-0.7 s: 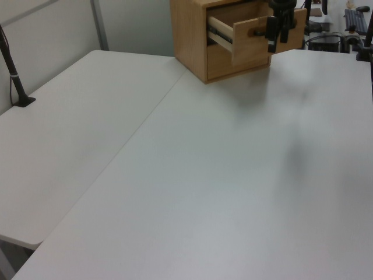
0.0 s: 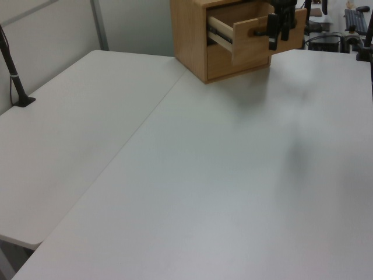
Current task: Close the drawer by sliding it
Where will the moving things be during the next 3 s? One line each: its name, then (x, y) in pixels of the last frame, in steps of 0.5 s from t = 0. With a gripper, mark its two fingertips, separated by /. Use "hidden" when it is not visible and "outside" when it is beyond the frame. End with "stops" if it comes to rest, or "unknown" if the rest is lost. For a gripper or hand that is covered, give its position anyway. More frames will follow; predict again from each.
wooden drawer with black handle: (256, 31) (256, 31) (256, 31) (256, 30) (250, 26) (238, 20) (237, 19)
gripper: (284, 41)/(272, 50) (286, 41)/(275, 49) (284, 46)/(282, 47) (275, 47)/(274, 47) (267, 37)/(266, 37) (250, 28)/(249, 28) (247, 24)/(246, 24)

